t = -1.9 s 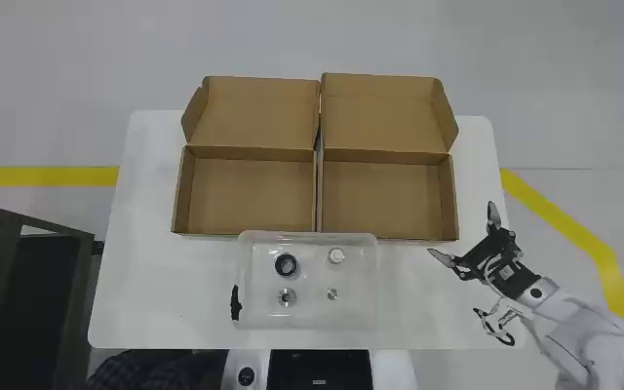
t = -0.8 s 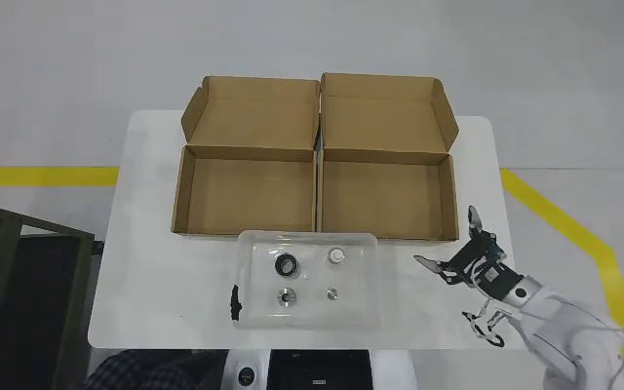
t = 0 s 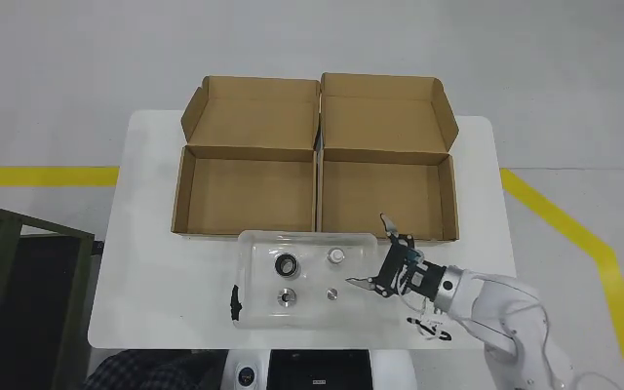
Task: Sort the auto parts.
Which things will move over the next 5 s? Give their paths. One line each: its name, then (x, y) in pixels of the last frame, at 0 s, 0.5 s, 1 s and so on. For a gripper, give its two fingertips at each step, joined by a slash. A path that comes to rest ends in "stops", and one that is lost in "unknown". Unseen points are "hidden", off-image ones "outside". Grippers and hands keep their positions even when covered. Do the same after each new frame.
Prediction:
white spray bottle: (335, 256) (335, 256) (335, 256) (335, 256) (335, 257) (331, 261) (321, 262) (330, 242) (336, 225) (338, 218) (342, 204)
right gripper: (381, 214)/(345, 280) (342, 230)/(319, 301) (338, 234)/(320, 295) (335, 238)/(320, 288) (330, 243)/(321, 280) (323, 249)/(319, 272) (312, 247)/(305, 273) (322, 227)/(314, 254) (329, 211)/(322, 238) (331, 204)/(323, 231) (338, 192)/(330, 212)

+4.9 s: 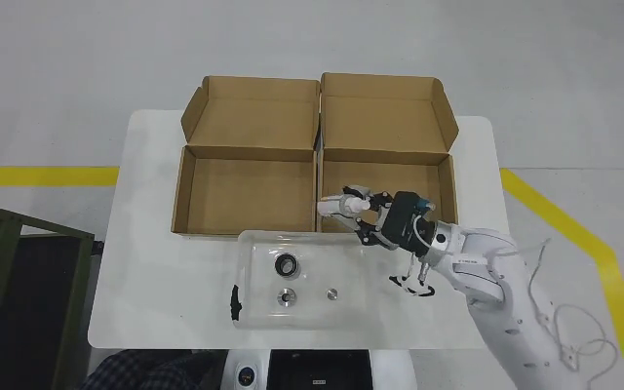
white spray bottle: (342, 206) (342, 197) (342, 189) (342, 184) stops
right gripper: (338, 193)/(330, 214) (339, 186)/(331, 205) (340, 179)/(333, 196) (346, 170)/(333, 199) (361, 159)/(333, 220) (350, 201)/(330, 275) (338, 231)/(330, 302) (334, 246)/(331, 312) (325, 265)/(324, 313) (322, 280)/(323, 304) (319, 277)/(320, 295)

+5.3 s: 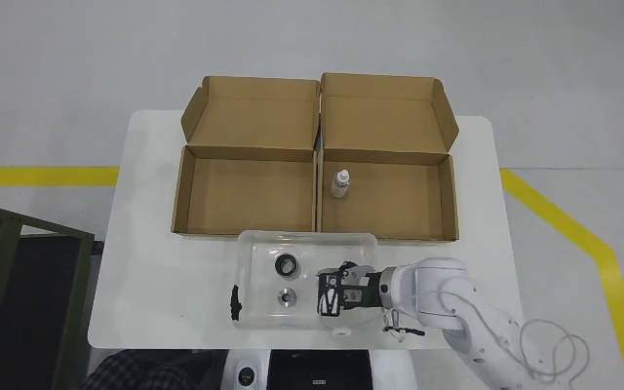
small silver-capped vial: hidden (318, 262) (322, 220) (333, 206) (341, 201) (366, 195) (370, 201) hidden hidden hidden (363, 202)
right gripper: (317, 273)/(319, 291) (316, 252)/(313, 270) (322, 209)/(315, 229) (334, 192)/(327, 213) (341, 189)/(335, 208) (362, 184)/(355, 201) (367, 191)/(361, 206) (365, 193)/(361, 208) (357, 189)/(352, 210) (336, 187)/(330, 224) (304, 228)/(302, 263)

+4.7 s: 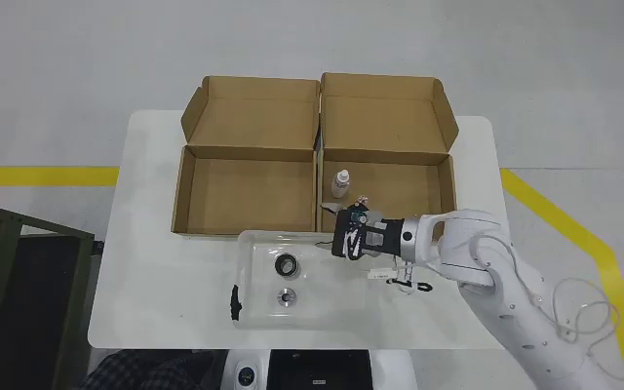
black cylindrical sleeve: (286, 265) (286, 265) (286, 265) (286, 265) (284, 266) (277, 267) (272, 261) (279, 243) (287, 229) (289, 214) (288, 198)
right gripper: (321, 205)/(314, 245) (293, 243)/(294, 276) (288, 244)/(289, 277) (282, 246)/(283, 278) (277, 248)/(278, 279) (271, 252)/(271, 280) (267, 243)/(264, 275) (277, 222)/(269, 258) (287, 208)/(276, 243) (290, 194)/(278, 227) (289, 180)/(277, 211)

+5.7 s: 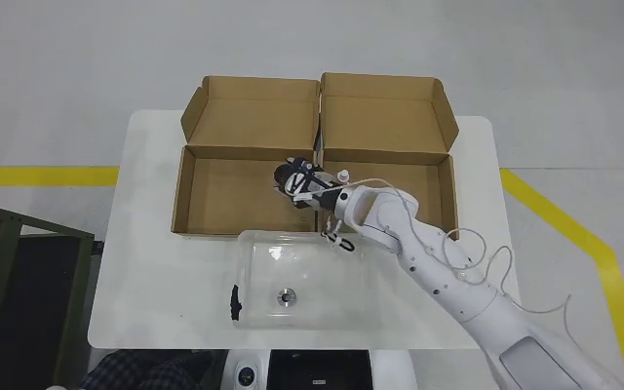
silver metal bushing: (287, 297) (287, 297) (287, 297) (287, 297) (287, 297) (287, 297) (287, 297) (287, 297) (287, 297) hidden (273, 284)
right gripper: (288, 161)/(275, 188) (287, 168)/(275, 191) (289, 169)/(277, 192) (288, 159)/(270, 195) (264, 175)/(252, 215) (260, 221)/(256, 261) (270, 255)/(272, 298) (275, 269)/(280, 308) (277, 277)/(283, 311) (275, 283)/(282, 310) (269, 275)/(272, 301)

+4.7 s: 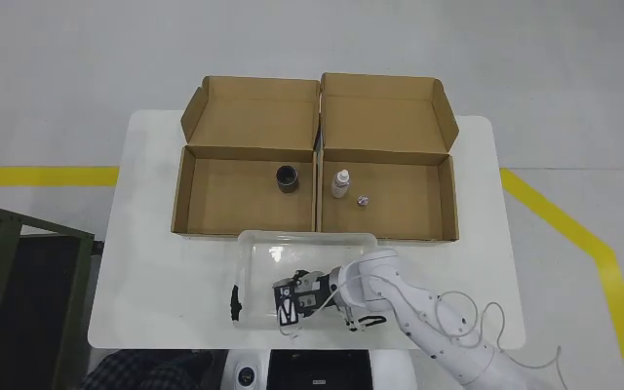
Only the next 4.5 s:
silver metal bushing: hidden (273, 284) (277, 255) (280, 226) (281, 214) (280, 213) (278, 210) (278, 206) (280, 206) hidden
right gripper: (274, 285)/(282, 309) (265, 269)/(266, 295) (273, 238)/(269, 266) (280, 207)/(271, 237) (281, 195)/(271, 224) (279, 194)/(268, 222) (276, 192)/(266, 218) (277, 190)/(270, 216) (279, 193)/(274, 218) (279, 196)/(276, 219)

